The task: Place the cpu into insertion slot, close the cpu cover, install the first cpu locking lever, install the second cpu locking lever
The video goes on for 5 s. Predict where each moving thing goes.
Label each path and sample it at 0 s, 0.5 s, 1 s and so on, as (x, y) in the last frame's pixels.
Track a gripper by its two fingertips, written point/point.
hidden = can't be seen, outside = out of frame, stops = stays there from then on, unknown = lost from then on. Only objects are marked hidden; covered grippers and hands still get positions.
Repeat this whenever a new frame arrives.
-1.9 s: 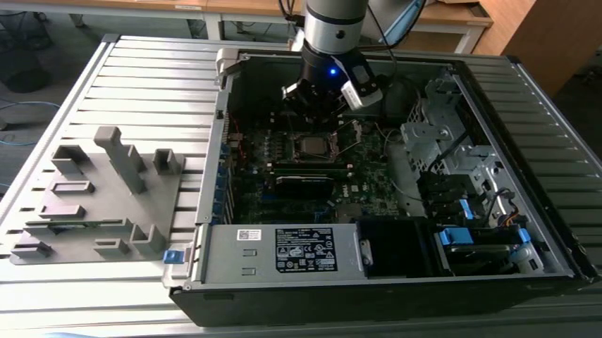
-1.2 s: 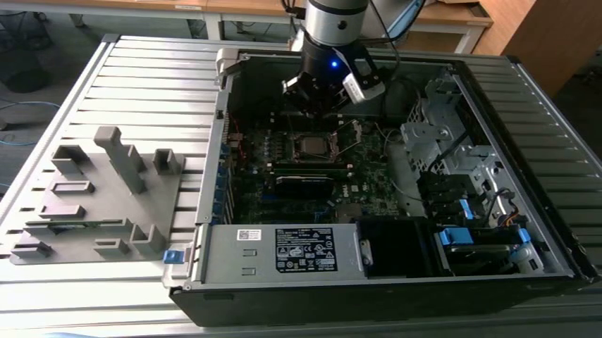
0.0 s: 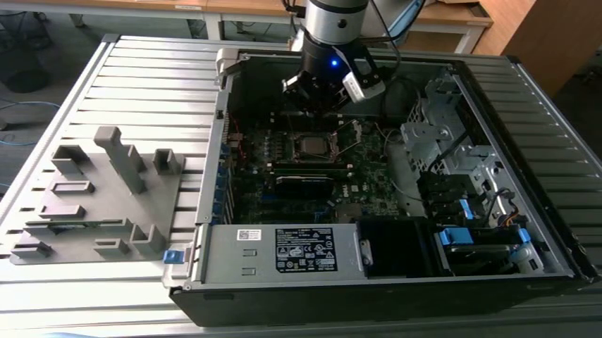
gripper: (318, 124)/(318, 124) (318, 124)/(318, 124) (319, 124)/(319, 124) (323, 124)/(322, 124) (330, 124)/(330, 124) (337, 124)/(337, 124) (343, 124)/(343, 124) (349, 124)/(349, 124) (354, 124)/(354, 124) (359, 124)/(359, 124) (365, 124)/(364, 124)

